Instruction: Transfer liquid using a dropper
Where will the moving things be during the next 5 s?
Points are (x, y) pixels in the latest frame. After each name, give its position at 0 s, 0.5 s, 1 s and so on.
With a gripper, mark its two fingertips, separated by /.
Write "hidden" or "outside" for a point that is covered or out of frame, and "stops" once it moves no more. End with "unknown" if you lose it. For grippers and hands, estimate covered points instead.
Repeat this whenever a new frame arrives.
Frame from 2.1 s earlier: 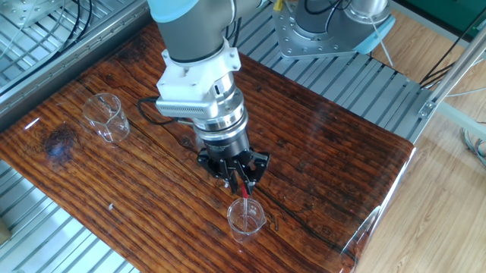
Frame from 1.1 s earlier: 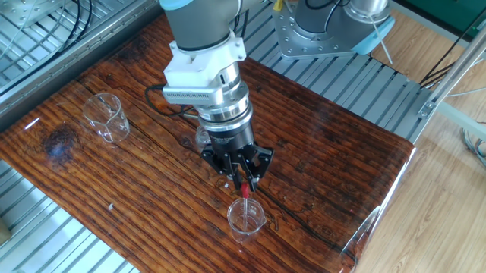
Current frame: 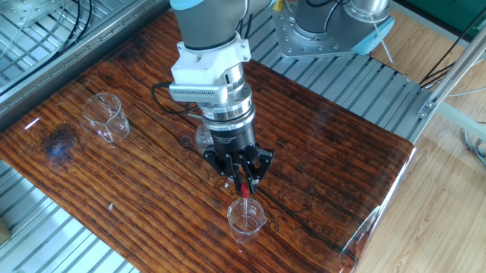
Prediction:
gripper: (255, 188)/(241, 187) (256, 190)/(241, 189) (253, 191)/(241, 190) (252, 192)/(241, 190) (253, 193)/(242, 192) (253, 193)/(243, 192) (255, 194)/(244, 193) (257, 196)/(247, 194) (259, 194)/(248, 193) stops

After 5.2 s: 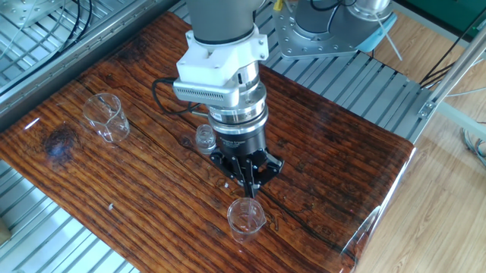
glass dropper with red bulb: (251, 205) (251, 204) (252, 200) (252, 196) (255, 189) (258, 184) (258, 182) (258, 180) (257, 179) (250, 187) (248, 188)
gripper: (254, 192)/(253, 191) (256, 192)/(255, 191) (256, 189)/(255, 189) (255, 184)/(254, 184) (257, 178)/(256, 177) (261, 168)/(260, 168) (264, 166)/(263, 165) (264, 156)/(263, 156) (261, 163)/(260, 162) (253, 173)/(252, 172) (252, 173)/(251, 173)

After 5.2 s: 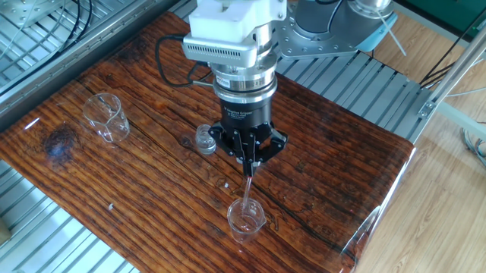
glass dropper with red bulb: (248, 187) (248, 186) (251, 183) (251, 180) (252, 177) (249, 172) (246, 159) (210, 133) (176, 110) (150, 97) (128, 91)
gripper: (252, 170)/(251, 170) (253, 169)/(252, 169) (256, 167)/(255, 166) (254, 161)/(253, 160) (256, 160)/(255, 160) (256, 160)/(255, 160) (252, 145)/(251, 145) (216, 116)/(215, 115) (181, 92)/(180, 92) (149, 77)/(148, 77) (135, 80)/(134, 80)

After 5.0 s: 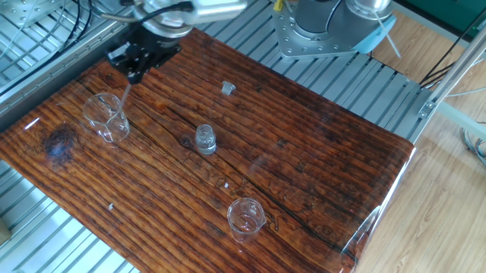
glass dropper with red bulb: (128, 91) (154, 97) (173, 103) (187, 112) (167, 107) (150, 107) (157, 104) (152, 95) (118, 79) (96, 75) (92, 71)
gripper: (136, 77)/(135, 78) (145, 82)/(145, 82) (178, 88)/(177, 88) (191, 96)/(190, 96) (174, 92)/(173, 92) (152, 91)/(151, 91) (159, 90)/(159, 89) (162, 85)/(161, 84) (126, 66)/(125, 66) (96, 64)/(95, 64) (90, 58)/(89, 58)

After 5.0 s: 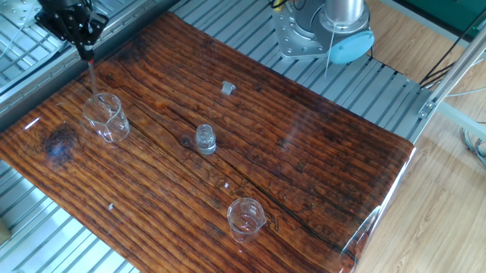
glass dropper with red bulb: (92, 71) (93, 72) (95, 81) (96, 89) (97, 98) (99, 100) (103, 100) (103, 102) stops
gripper: (90, 57)/(89, 57) (91, 60)/(91, 60) (94, 70)/(93, 70) (96, 80)/(95, 80) (95, 88)/(94, 88) (96, 91)/(95, 91) (99, 91)/(98, 91) (101, 93)/(101, 93) (102, 96)/(101, 96) (104, 96)/(102, 96) (110, 95)/(95, 95)

